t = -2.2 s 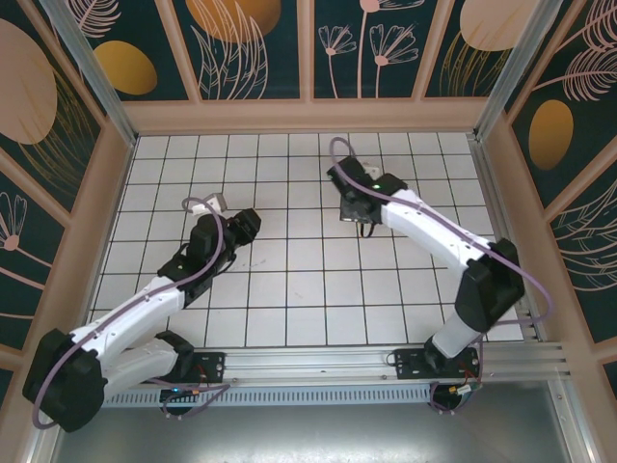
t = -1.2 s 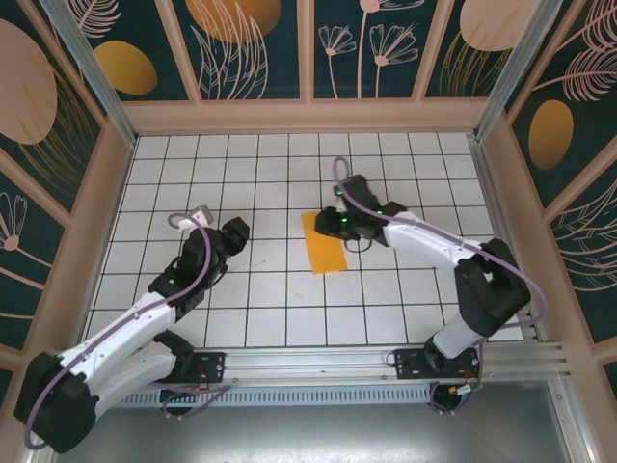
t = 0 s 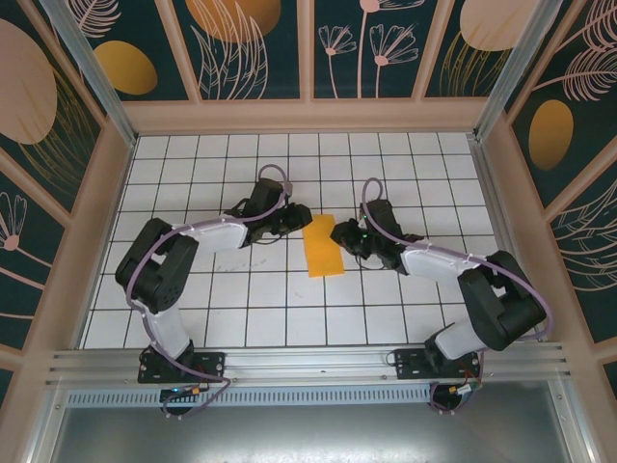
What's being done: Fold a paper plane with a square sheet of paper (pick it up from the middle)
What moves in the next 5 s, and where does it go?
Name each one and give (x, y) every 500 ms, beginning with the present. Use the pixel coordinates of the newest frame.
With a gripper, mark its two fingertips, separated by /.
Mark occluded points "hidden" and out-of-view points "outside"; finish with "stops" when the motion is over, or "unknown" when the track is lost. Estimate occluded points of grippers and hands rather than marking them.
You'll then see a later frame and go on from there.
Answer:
robot's left gripper: (304, 220)/(310, 217) (304, 230)/(310, 228) (304, 230)/(310, 228) (305, 231)/(312, 229) (294, 224)/(307, 222) (312, 258)/(328, 264) (332, 268)/(350, 281) (336, 270)/(338, 272) (333, 271)/(333, 271) (330, 277)/(330, 277) (329, 279)/(329, 279)
robot's right gripper: (331, 234)/(336, 238) (341, 249)/(346, 253) (335, 248)/(341, 253) (335, 246)/(338, 249) (341, 254)/(342, 255) (340, 251)/(341, 252) (339, 250)/(340, 252) (338, 248)/(340, 250) (348, 243)/(351, 247) (338, 227)/(339, 228) (332, 244)/(333, 244)

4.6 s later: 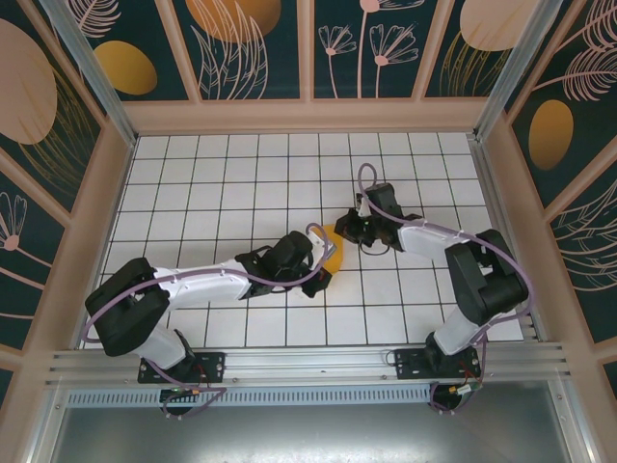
robot's left gripper: (330, 277)/(330, 277) (327, 279)/(327, 279) (318, 270)/(318, 270) (312, 264)/(312, 264) stops
robot's right gripper: (335, 230)/(336, 230) (332, 243)/(333, 244) (331, 243)/(333, 244) (331, 243)/(333, 244) (331, 243)/(333, 244) (331, 243)/(333, 244) (331, 243)/(333, 244) (331, 243)/(333, 244) (331, 243)/(332, 244) (335, 224)/(337, 224) (356, 249)/(357, 250)

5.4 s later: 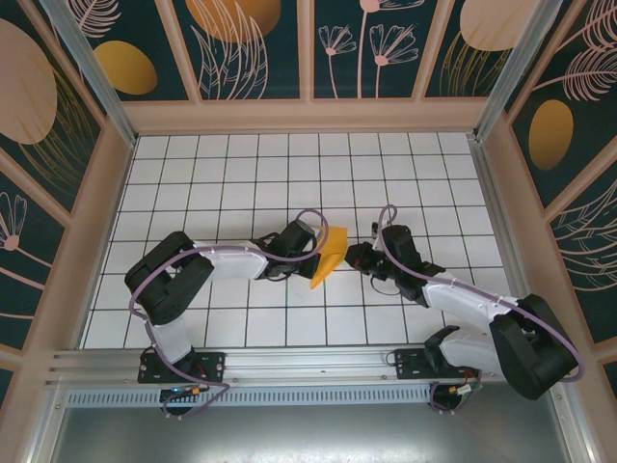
robot's right gripper: (345, 253)/(346, 254) (324, 266)/(325, 266) (322, 265)/(323, 266) (326, 270)/(327, 270) (331, 256)/(332, 257) (337, 241)/(338, 241) (337, 239)/(337, 239) (336, 239)/(337, 239) (338, 229)/(338, 229) (325, 267)/(326, 267) (326, 273)/(326, 273)

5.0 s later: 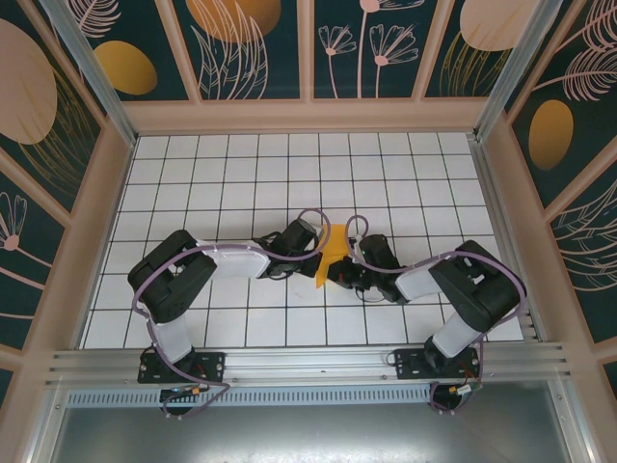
robot's right gripper: (326, 273)/(326, 273) (331, 259)/(332, 260) (336, 258)/(336, 259) (340, 257)/(340, 257) (341, 251)/(342, 252) (343, 253)/(344, 254) (343, 246)/(344, 246) (345, 253)/(345, 254) (330, 257)/(330, 257) (323, 273)/(323, 273) (323, 271)/(323, 271)

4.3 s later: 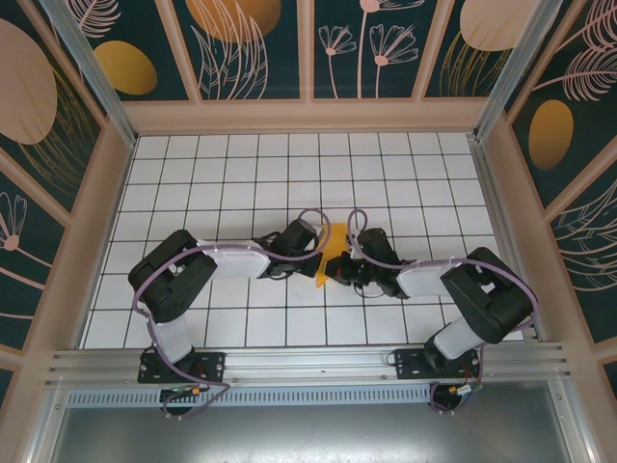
robot's right gripper: (323, 270)/(324, 271) (323, 275)/(324, 275) (319, 280)/(320, 280) (318, 280)/(319, 281) (314, 284)/(314, 284) (316, 270)/(317, 270) (317, 277)/(318, 277) (316, 279)/(316, 280) (330, 256)/(331, 256) (332, 262)/(332, 262) (338, 253)/(339, 253)

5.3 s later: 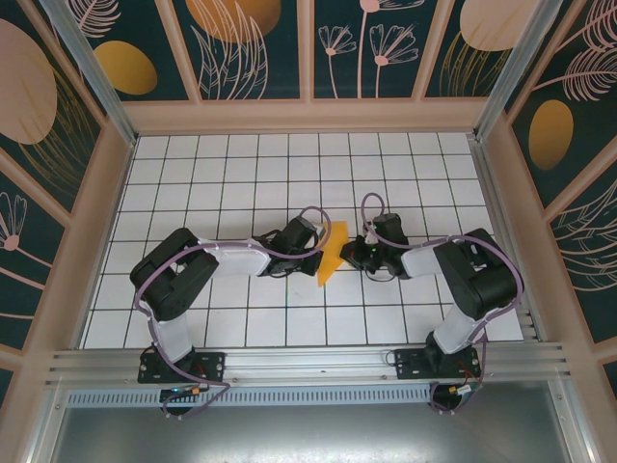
orange paper sheet: (333, 249) (333, 249) (331, 251) (328, 261) (325, 267) (325, 267) (325, 267) (325, 267) (325, 266) (322, 265) (320, 262)
robot's left gripper: (317, 261)/(317, 261) (317, 261)/(317, 261) (317, 261)/(317, 261) (302, 254)/(312, 257) (322, 270)/(324, 270) (317, 274)/(318, 274) (317, 273)/(317, 273) (317, 273)/(317, 273) (317, 273)/(317, 273) (313, 262)/(317, 263) (305, 270)/(316, 271)
robot's right gripper: (339, 254)/(340, 255) (342, 249)/(342, 249) (337, 226)/(337, 226) (335, 244)/(336, 244) (339, 239)/(344, 242) (339, 265)/(347, 271) (334, 269)/(343, 276) (335, 269)/(344, 276) (333, 266)/(341, 274) (328, 270)/(333, 274) (325, 267)/(327, 268)

